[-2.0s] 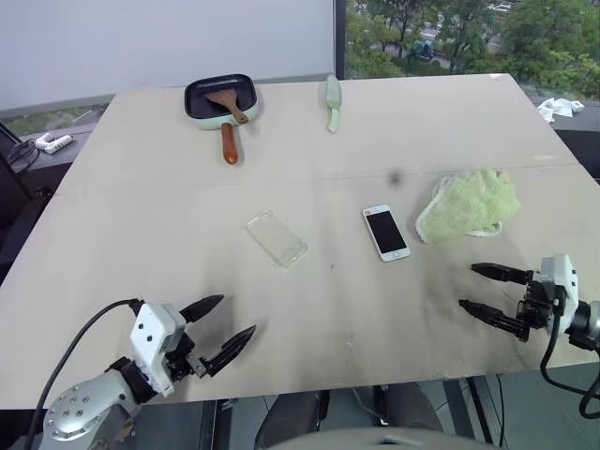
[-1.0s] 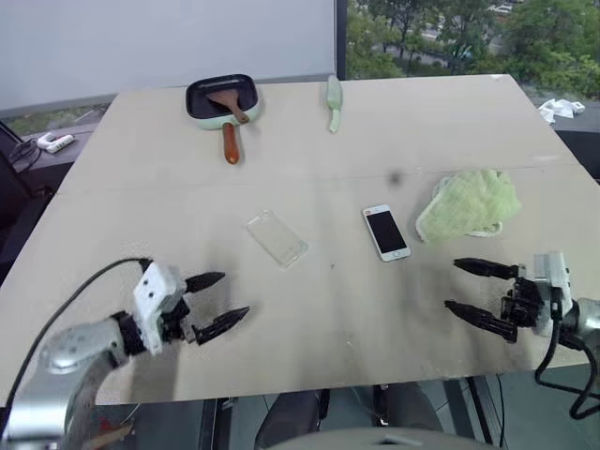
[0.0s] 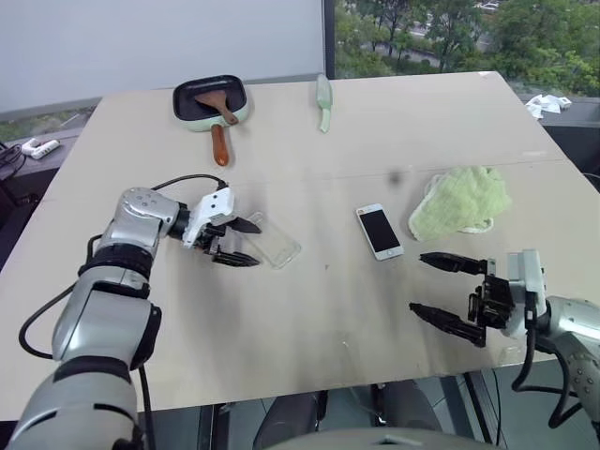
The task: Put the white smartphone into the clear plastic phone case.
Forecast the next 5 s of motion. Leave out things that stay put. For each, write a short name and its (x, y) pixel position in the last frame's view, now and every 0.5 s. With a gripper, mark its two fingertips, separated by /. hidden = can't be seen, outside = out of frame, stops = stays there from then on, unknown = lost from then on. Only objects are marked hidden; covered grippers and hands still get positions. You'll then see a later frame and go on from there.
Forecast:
clear plastic phone case: (269, 240) (271, 245) (286, 258) (300, 266) (313, 273) (319, 277) stops
white smartphone: (380, 232) (380, 232) (380, 232) (380, 232) (380, 232) (380, 232) (380, 232) (376, 230) (380, 226) (359, 223) (344, 252)
left gripper: (262, 232)/(261, 263) (274, 256)/(274, 260) (289, 264)/(290, 274) (302, 258)/(305, 282) (315, 253)/(319, 289) (290, 247)/(297, 290) (262, 231)/(275, 274) (242, 217)/(261, 262) (238, 226)/(256, 270) (232, 231)/(248, 274) (257, 231)/(266, 260)
right gripper: (419, 256)/(409, 305) (421, 253)/(410, 301) (424, 245)/(410, 291) (426, 240)/(408, 280) (428, 235)/(406, 269) (417, 231)/(390, 256) (406, 237)/(379, 257) (396, 239)/(373, 253) (400, 232)/(380, 247) (386, 221)/(367, 248) (373, 238)/(369, 266)

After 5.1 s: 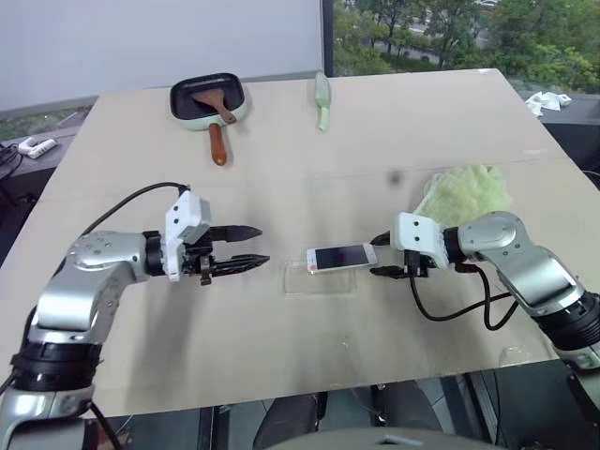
white smartphone: (341, 258) (340, 254) (340, 254) (340, 253) (339, 252) (338, 259) (336, 269) stops
left gripper: (262, 232)/(270, 258) (281, 247)/(281, 251) (276, 256)/(276, 261) (276, 259)/(276, 263) (276, 258)/(276, 262) (282, 258)/(282, 261) (294, 260)/(294, 264) (305, 269)/(305, 273) (312, 280)/(311, 283) (314, 276)/(313, 280) (312, 275)/(311, 278)
right gripper: (370, 242)/(369, 270) (364, 240)/(362, 271) (361, 234)/(357, 268) (361, 236)/(359, 266) (361, 238)/(361, 266) (360, 242)/(360, 272) (359, 249)/(359, 282) (355, 253)/(356, 289) stops

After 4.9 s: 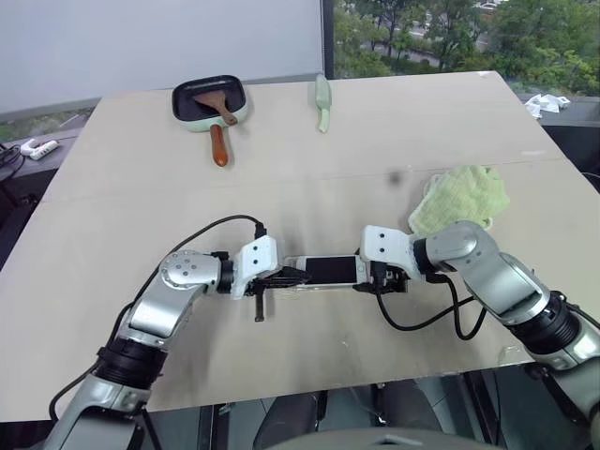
clear plastic phone case: (320, 274) (321, 273) (322, 273) (322, 273) (322, 273) (324, 273) (329, 274) (330, 271) (336, 269) (334, 270) (329, 270)
left gripper: (312, 275)/(311, 278) (313, 274)/(312, 278) (313, 274)/(312, 278) (304, 278)/(303, 282) (257, 273)/(257, 277) (284, 268)/(284, 272) (293, 267)/(293, 270) (296, 265)/(296, 269) (300, 266)/(300, 270) (298, 253)/(298, 257) (316, 261)/(315, 265)
right gripper: (354, 253)/(352, 287) (360, 246)/(356, 285) (373, 239)/(368, 278) (382, 259)/(381, 262) (381, 260)/(380, 263) (379, 264)/(378, 268) (369, 267)/(368, 271) (366, 264)/(365, 268) (373, 257)/(372, 261) (360, 251)/(360, 255) (361, 263)/(361, 267)

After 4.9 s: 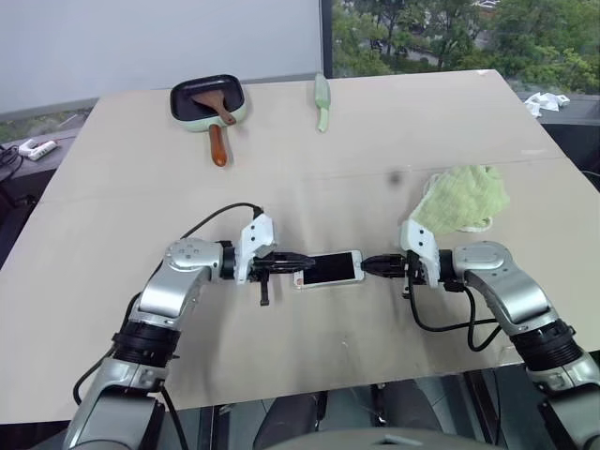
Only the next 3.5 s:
left gripper: (316, 260)/(315, 263) (314, 268)/(313, 272) (314, 268)/(313, 272) (313, 272)/(312, 276) (312, 274)/(311, 277) (298, 267)/(302, 279) (278, 255)/(289, 282) (242, 261)/(262, 294)
right gripper: (361, 263)/(361, 267) (359, 262)/(359, 265) (357, 262)/(357, 265) (353, 265)/(352, 269) (349, 268)/(348, 272) (359, 261)/(356, 273) (379, 247)/(372, 273) (420, 238)/(407, 274)

